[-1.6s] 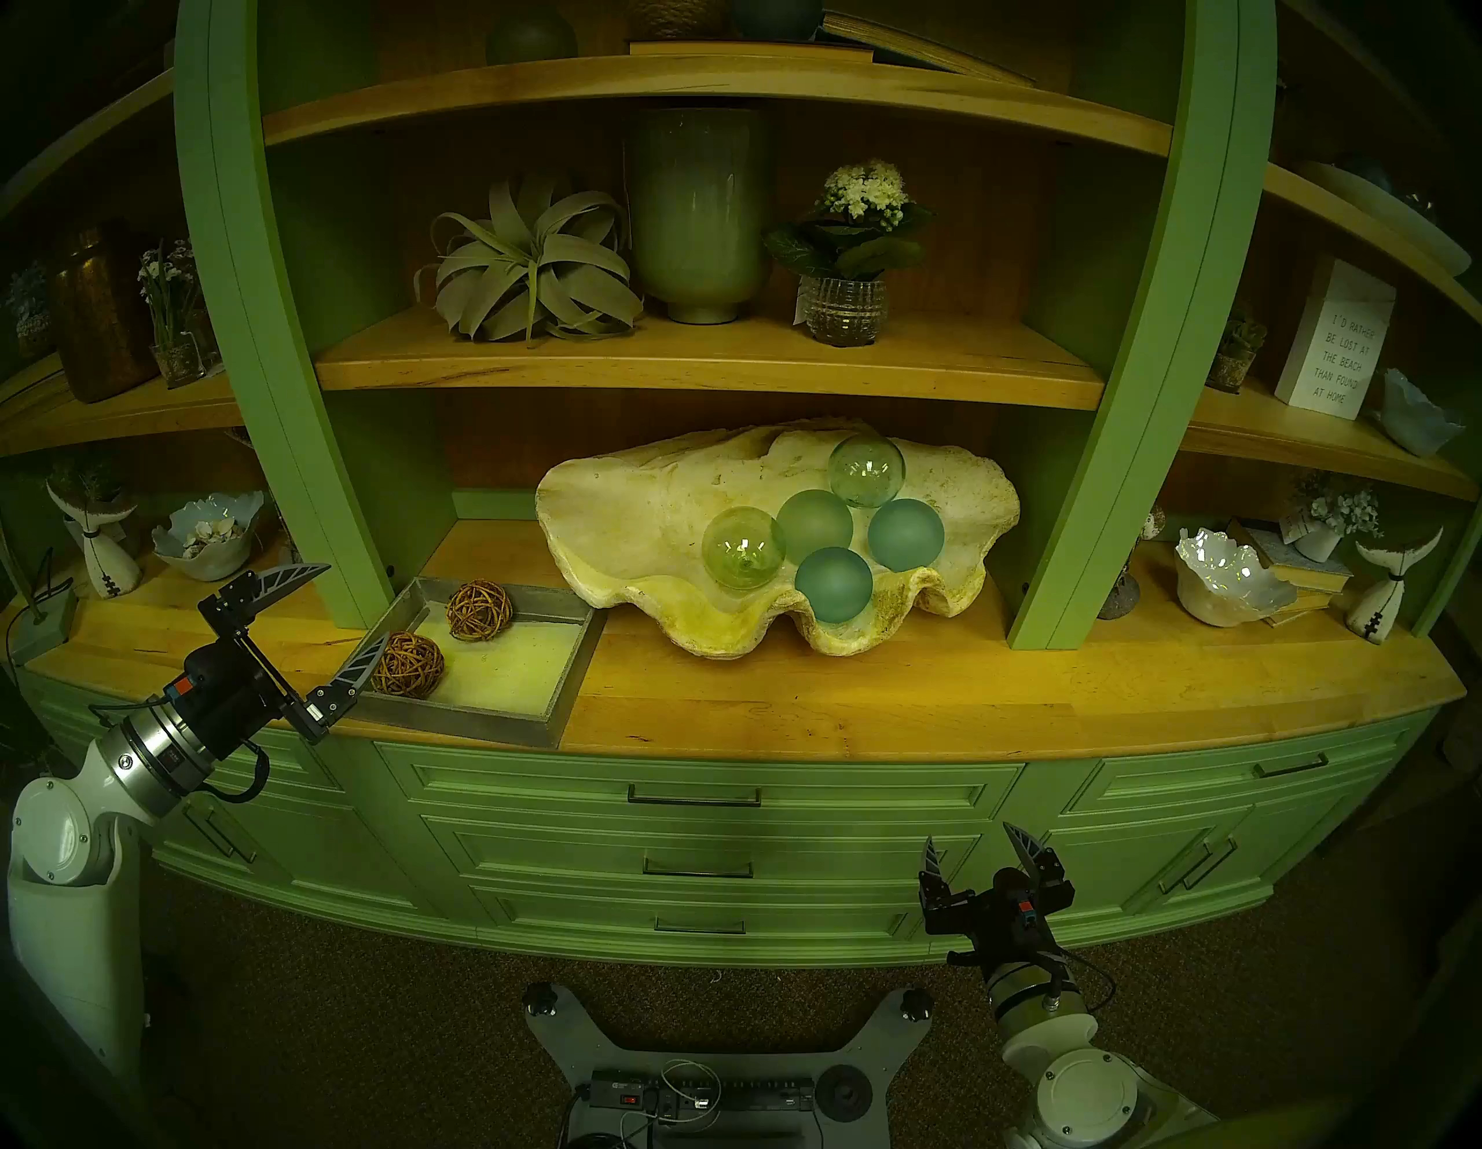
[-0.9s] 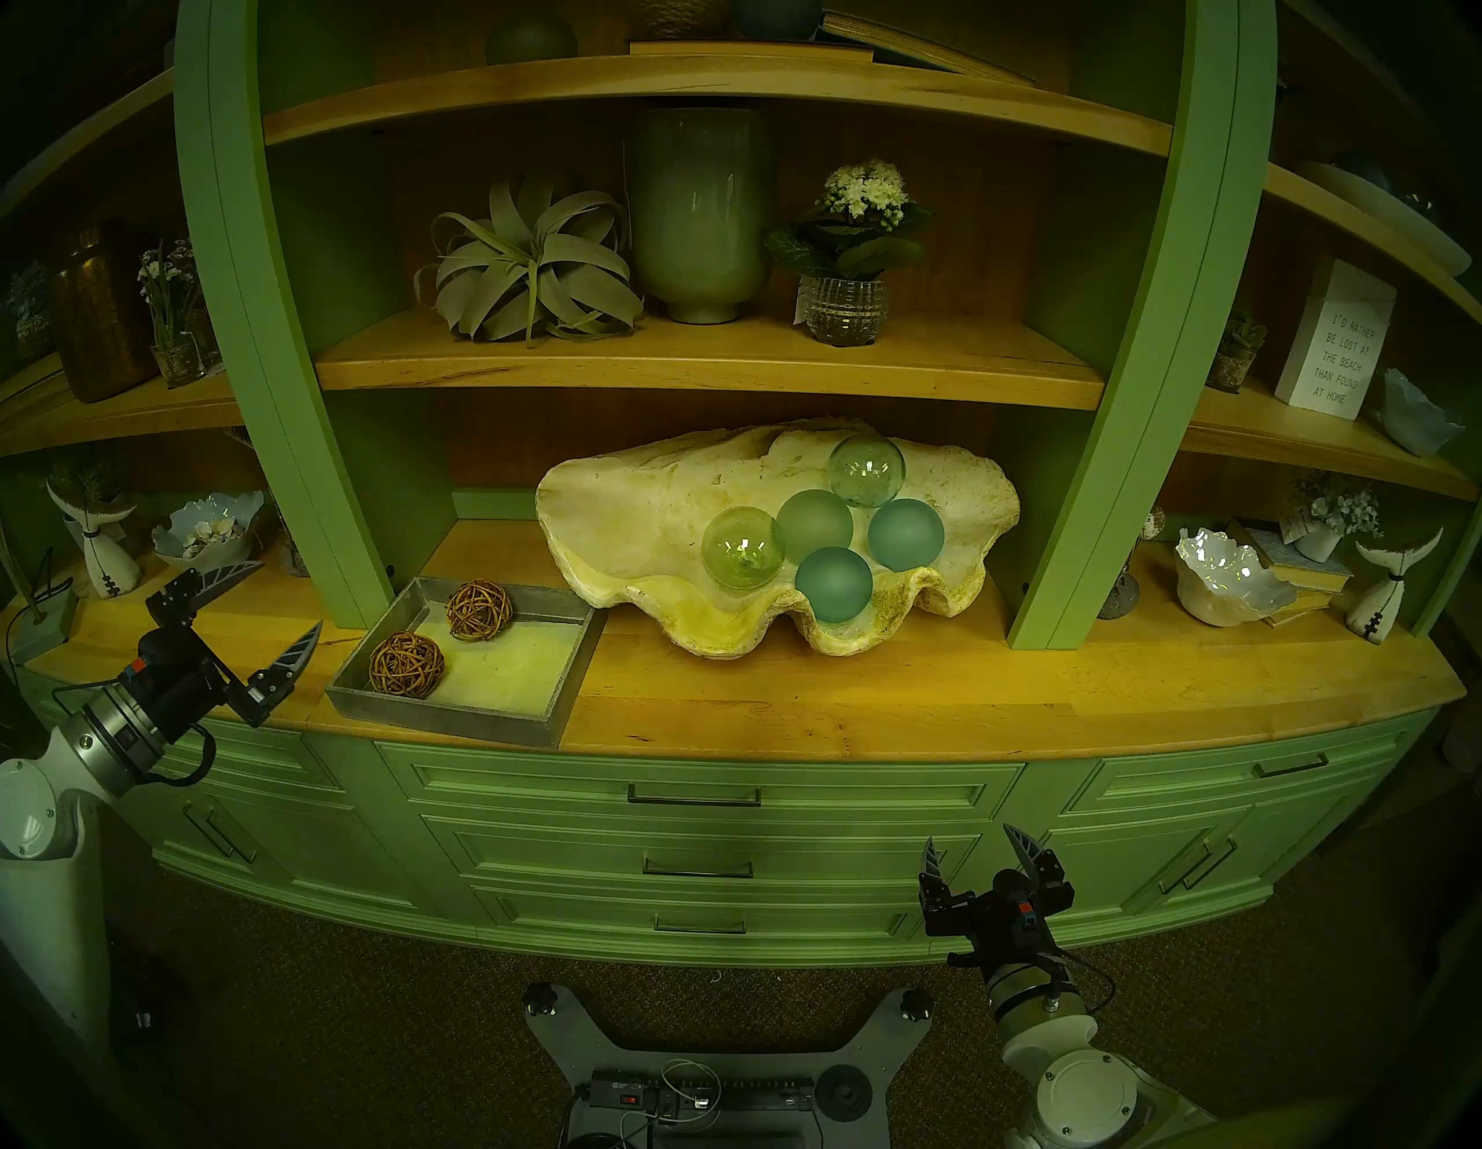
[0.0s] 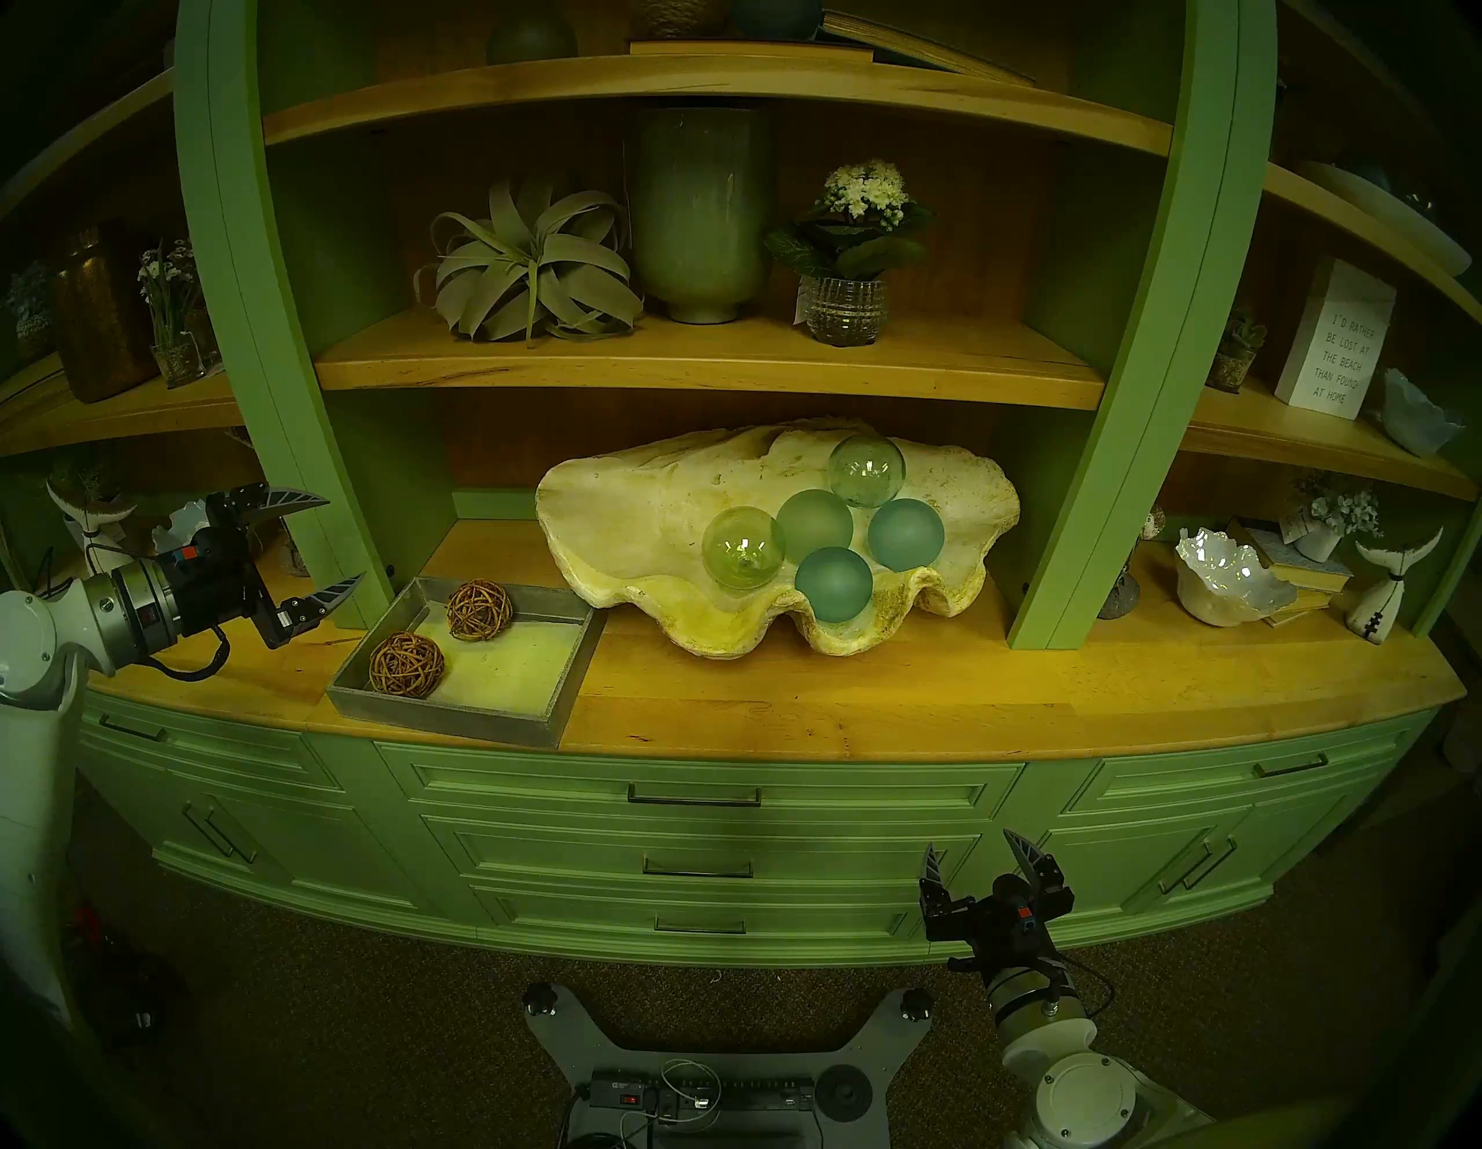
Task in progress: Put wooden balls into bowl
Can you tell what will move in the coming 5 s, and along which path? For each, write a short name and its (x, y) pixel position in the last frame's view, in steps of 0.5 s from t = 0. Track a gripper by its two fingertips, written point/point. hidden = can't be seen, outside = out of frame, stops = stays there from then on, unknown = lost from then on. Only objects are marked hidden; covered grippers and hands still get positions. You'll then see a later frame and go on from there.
robot's left gripper: (285, 510)/(324, 582) (357, 524)/(393, 582) (394, 541)/(430, 582) (422, 558)/(457, 593) (409, 575)/(443, 608) (437, 583)/(467, 615) (444, 574)/(473, 607) (445, 569)/(469, 608) (422, 573)/(445, 617) (419, 582)/(445, 625) (437, 575)/(463, 617)

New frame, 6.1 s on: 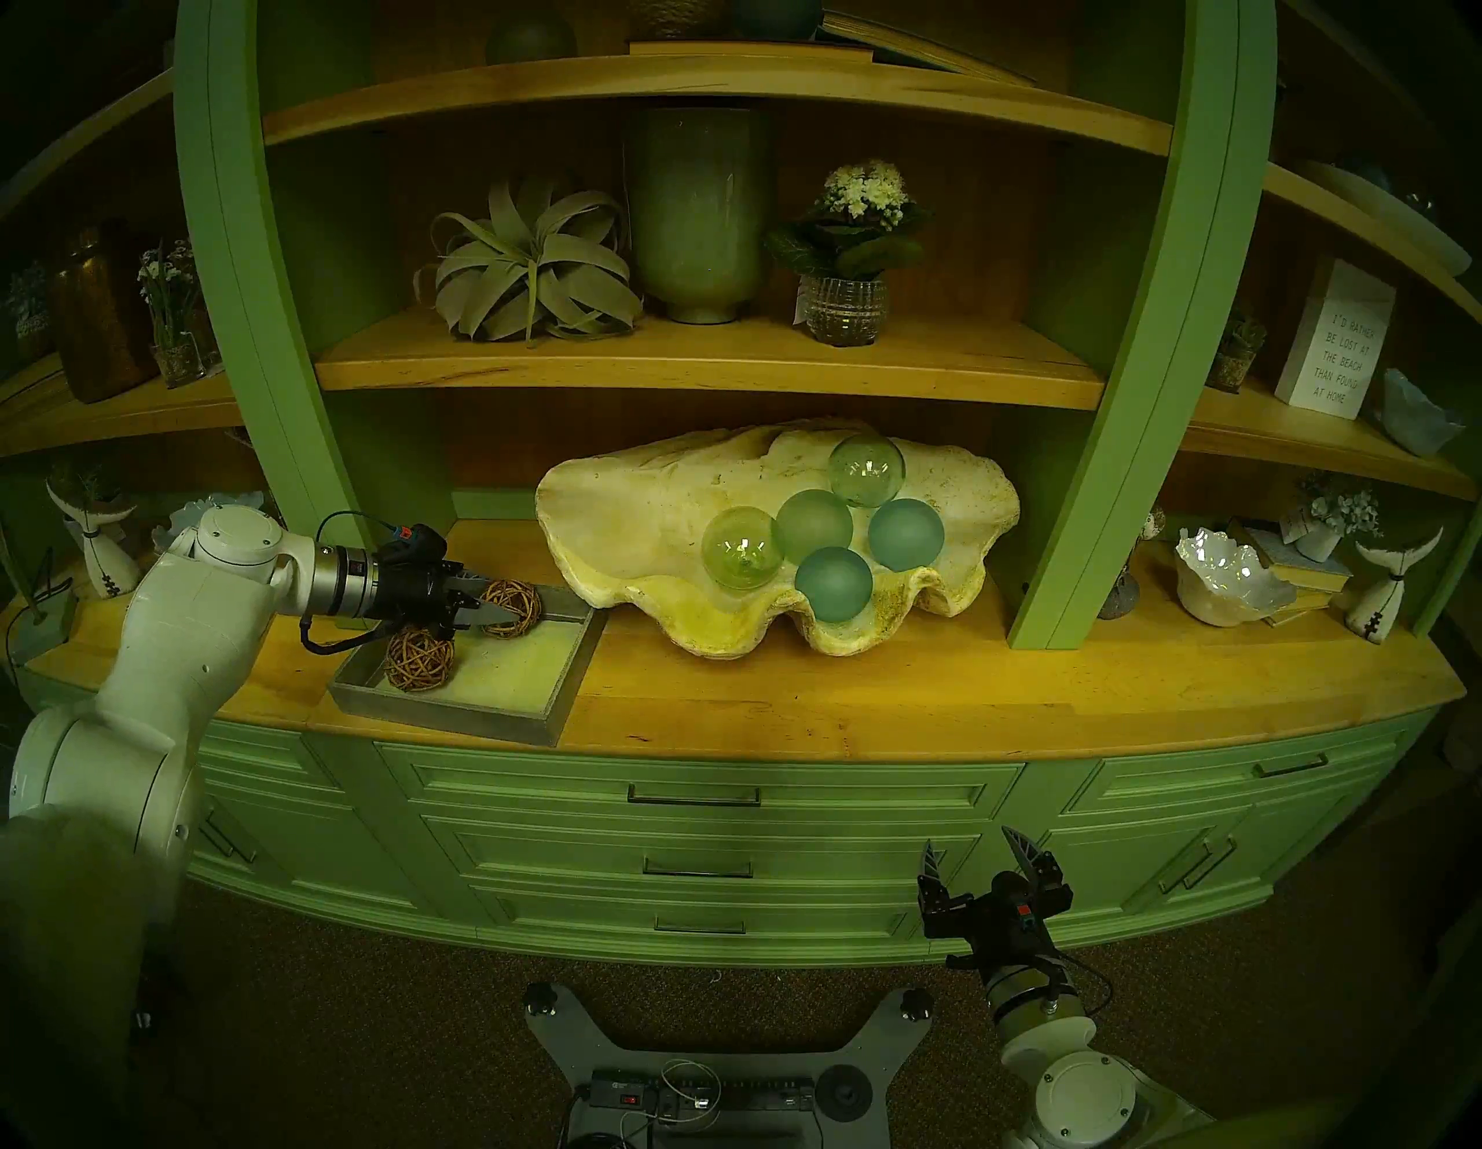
brown wicker ball: (510, 607) (513, 591) (495, 551) (509, 520) (564, 502) (612, 521) (637, 540) (648, 540) stops
robot's left gripper: (470, 574)/(488, 614) (480, 578)/(485, 596) (452, 518)/(455, 540) (460, 498)/(465, 521) (520, 471)/(528, 494) (579, 514)/(590, 533) (592, 502)/(603, 523) (580, 483)/(603, 533) (508, 469)/(529, 525) (400, 501)/(419, 560) (336, 566)/(348, 628)

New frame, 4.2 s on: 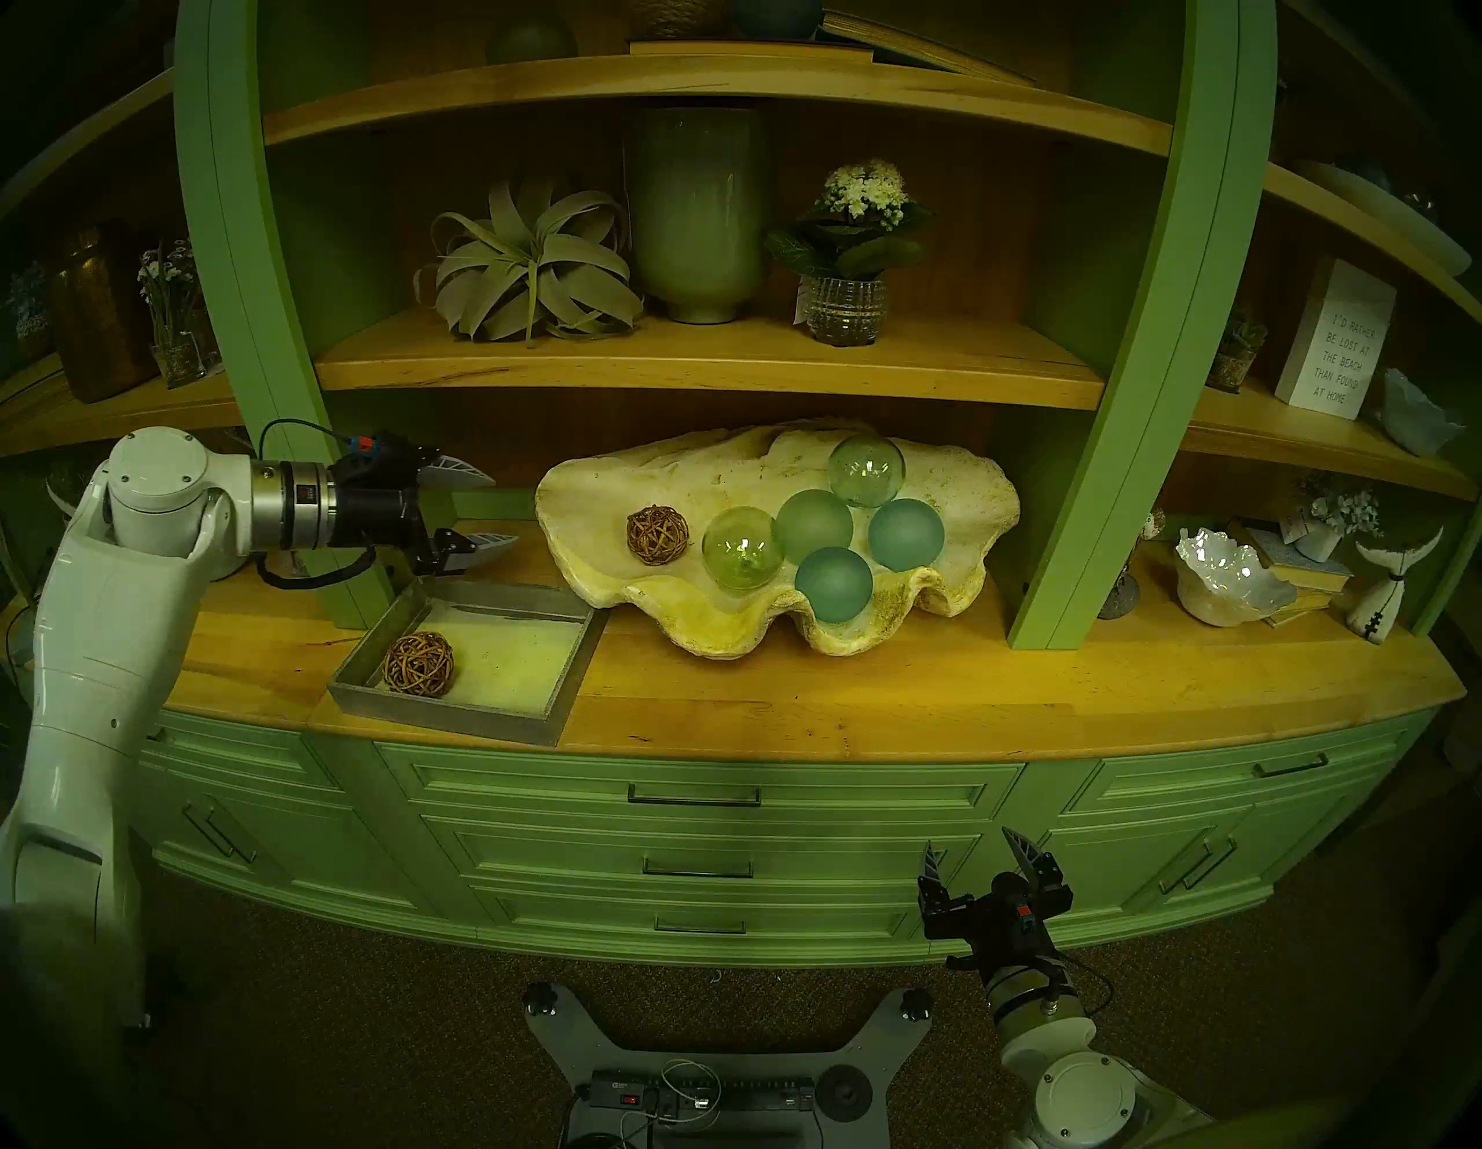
brown wicker ball: (419, 665) (419, 665) (419, 665) (419, 665) (419, 665) (419, 665) (419, 665) (415, 665) (413, 665) (424, 652) (442, 626)
robot's left gripper: (458, 477)/(480, 534) (373, 525)/(388, 586) (325, 594)/(339, 659) (369, 626)/(385, 690) (371, 606)/(391, 666) (376, 614)/(394, 671) (385, 623)/(403, 678) (385, 621)/(402, 676) (379, 630)/(390, 673) (387, 631)/(393, 656) (411, 598)/(415, 623)

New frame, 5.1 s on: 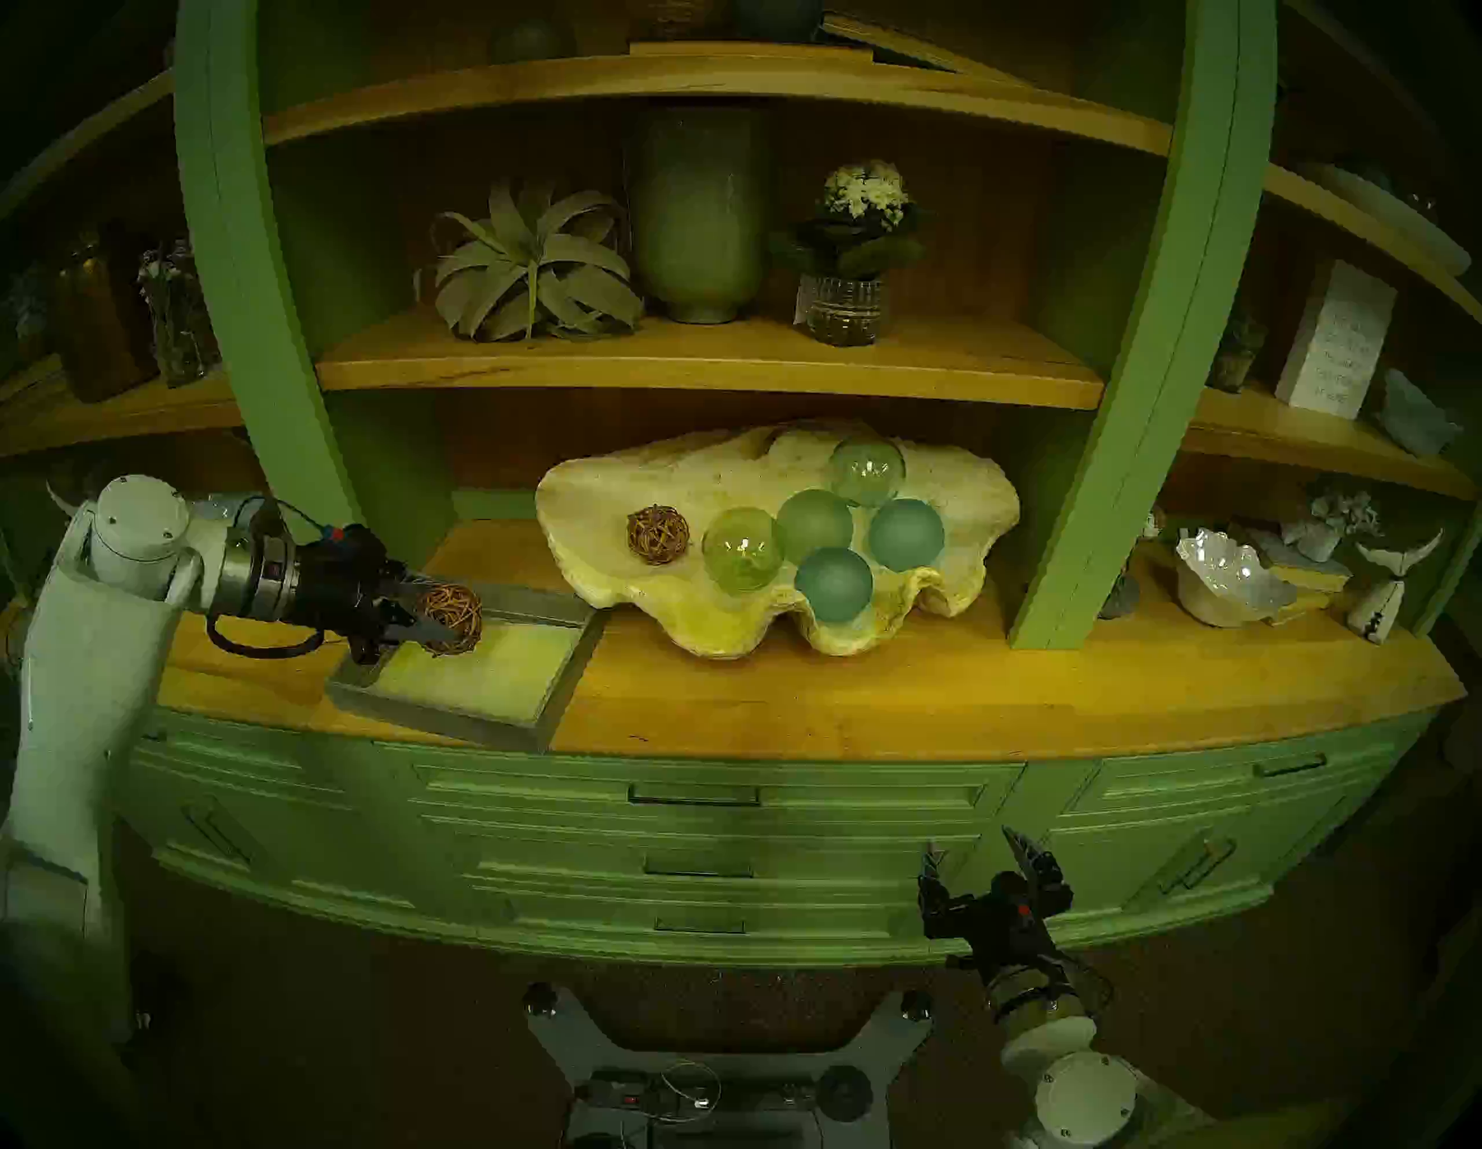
brown wicker ball: (447, 619) (486, 547) (535, 512) (566, 524) (597, 535) (627, 547) stops
robot's left gripper: (416, 590)/(420, 615) (452, 520)/(459, 544) (495, 487)/(503, 511) (550, 494)/(559, 518) (567, 497)/(575, 520) (558, 480)/(578, 537) (525, 460)/(545, 523) (410, 474)/(436, 538) (341, 521)/(376, 582) (282, 565)/(330, 629) (282, 573)/(332, 637)

